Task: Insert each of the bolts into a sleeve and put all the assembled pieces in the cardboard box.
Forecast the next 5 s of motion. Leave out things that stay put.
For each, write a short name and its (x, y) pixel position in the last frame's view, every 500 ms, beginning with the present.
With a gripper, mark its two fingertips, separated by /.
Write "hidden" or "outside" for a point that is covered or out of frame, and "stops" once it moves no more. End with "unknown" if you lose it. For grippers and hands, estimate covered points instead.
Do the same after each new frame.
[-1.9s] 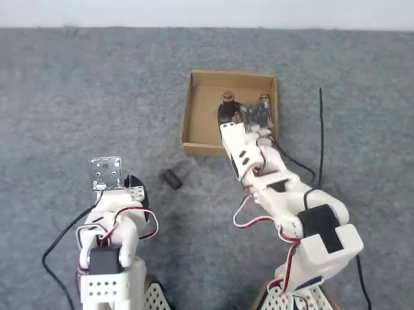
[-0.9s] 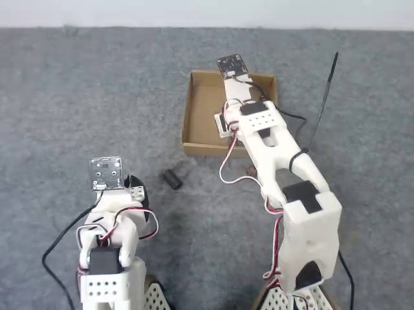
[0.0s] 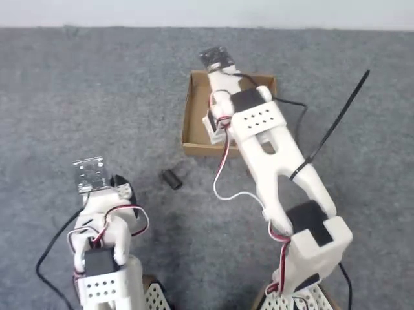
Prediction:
left gripper: (113, 176)/(116, 175) (98, 178)/(102, 178) (99, 178)/(102, 177) (99, 178)/(102, 177) (102, 176)/(105, 176) (102, 176)/(105, 176) (102, 176)/(105, 176) (102, 176)/(105, 176) (102, 176)/(105, 176) (109, 175)/(112, 175) (130, 170)/(134, 169)
right gripper: (223, 132)/(237, 126) (188, 165)/(201, 155) (166, 185)/(180, 172) (164, 184)/(179, 171) (164, 185)/(179, 172) (166, 184)/(178, 174) (169, 184)/(179, 175) (195, 169)/(206, 162) (251, 157)/(264, 153) (302, 171)/(315, 170) (320, 176)/(332, 178)

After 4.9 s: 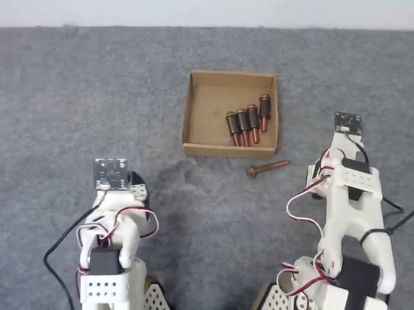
copper bolt: (267, 168) (267, 168) (267, 168) (267, 168) (267, 168) (268, 167) (265, 169) (260, 180) (257, 188) stops
left gripper: (129, 172)/(133, 171) (131, 161)/(135, 160) (139, 152)/(144, 151) (187, 162)/(194, 162) (229, 172)/(240, 173) (243, 171)/(256, 172) (244, 167)/(256, 169) (239, 167)/(247, 172) (235, 176)/(245, 183) (239, 192)/(254, 196) (242, 186)/(257, 184)

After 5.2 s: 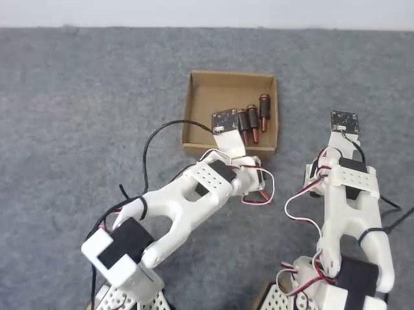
copper bolt: (257, 188) (257, 188) (255, 187) (249, 192) (243, 197) (220, 196) (220, 197) (223, 195) (212, 194) (177, 190) (149, 188)
left gripper: (239, 180)/(254, 176) (240, 180)/(255, 176) (245, 178)/(254, 175) (242, 181)/(250, 179) (239, 183)/(247, 183) (219, 182)/(228, 184) (219, 183)/(228, 185) (223, 182)/(231, 184) (211, 180)/(219, 182) (173, 177)/(181, 177) (143, 175)/(151, 173)
right gripper: (317, 175)/(330, 177) (317, 175)/(330, 177) (317, 175)/(330, 177) (317, 175)/(330, 177) (317, 175)/(330, 177) (317, 175)/(330, 177) (317, 175)/(330, 177) (317, 175)/(330, 177) (317, 175)/(330, 177) (317, 171)/(330, 173) (317, 154)/(330, 156)

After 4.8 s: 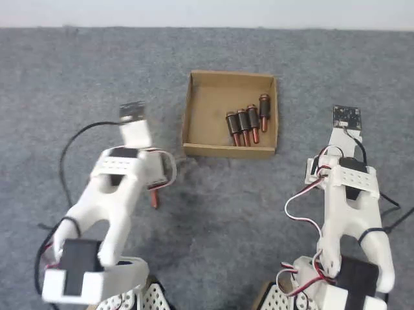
black sleeve: hidden (321, 123) (311, 115) (294, 100) (241, 120) (221, 159) (214, 163) stops
copper bolt: (153, 187) (143, 190) (138, 191) (138, 191) (138, 191) (138, 188) hidden hidden (193, 124) (196, 126) (200, 128)
left gripper: (147, 174)/(155, 172) (137, 176)/(144, 175) (133, 177)/(140, 176) (133, 177)/(140, 176) (133, 176)/(140, 175) (133, 174)/(140, 172) (134, 129)/(142, 127) (158, 124)/(167, 124) (182, 119)/(193, 120) (189, 119)/(201, 121) (193, 122)/(206, 123)
right gripper: (318, 168)/(331, 170) (315, 134)/(328, 135) (304, 112)/(318, 112) (288, 98)/(302, 96) (233, 119)/(248, 114) (214, 159)/(228, 153) (207, 163)/(221, 156) stops

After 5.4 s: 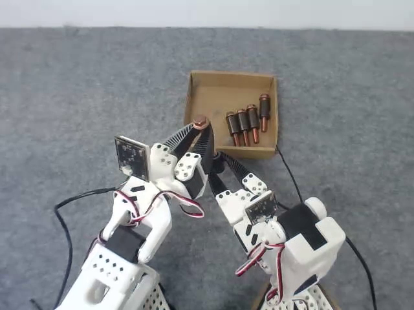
black sleeve: (217, 162) (216, 162) (216, 162) (215, 162) (218, 161) (220, 160) (221, 160) (221, 160) (221, 160) (222, 160) (224, 158)
copper bolt: (202, 130) (205, 137) (208, 145) (211, 152) (217, 158) (221, 160) (221, 160) (221, 160) (221, 160) (223, 160) (225, 158)
left gripper: (195, 123)/(209, 125) (198, 132)/(211, 133) (201, 140)/(213, 141) (204, 148)/(215, 149) (206, 152)/(224, 157) (205, 153)/(230, 159) (193, 147)/(221, 152) (174, 136)/(204, 140) (144, 127)/(171, 129) (90, 134)/(97, 132) (114, 167)/(118, 165)
right gripper: (210, 162)/(223, 155) (209, 162)/(222, 155) (209, 162)/(222, 155) (208, 162)/(222, 156) (211, 161)/(225, 154) (214, 160)/(227, 153) (214, 160)/(228, 153) (214, 160)/(228, 153) (214, 159)/(228, 153) (215, 159)/(229, 152) (217, 157)/(231, 151)

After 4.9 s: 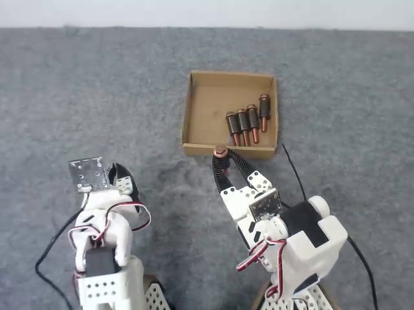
black sleeve: (222, 160) (233, 153) (233, 111) (224, 105) (220, 116) hidden hidden (238, 116) (233, 120) (228, 123) (224, 125)
copper bolt: (223, 160) (234, 153) (234, 112) (225, 106) (221, 118) hidden (240, 119) (238, 118) (233, 122) (228, 126) (225, 128)
left gripper: (113, 164)/(117, 163) (120, 177)/(123, 176) (108, 180)/(111, 180) (116, 183)/(120, 183) stops
right gripper: (215, 159)/(229, 152) (226, 152)/(241, 147) (225, 108)/(241, 104) (216, 103)/(230, 98) (214, 119)/(227, 115) (220, 127)/(232, 122) (233, 118)/(246, 114) (234, 117)/(247, 114) (244, 124)/(256, 120) (254, 130)/(265, 127) (260, 134)/(270, 131)

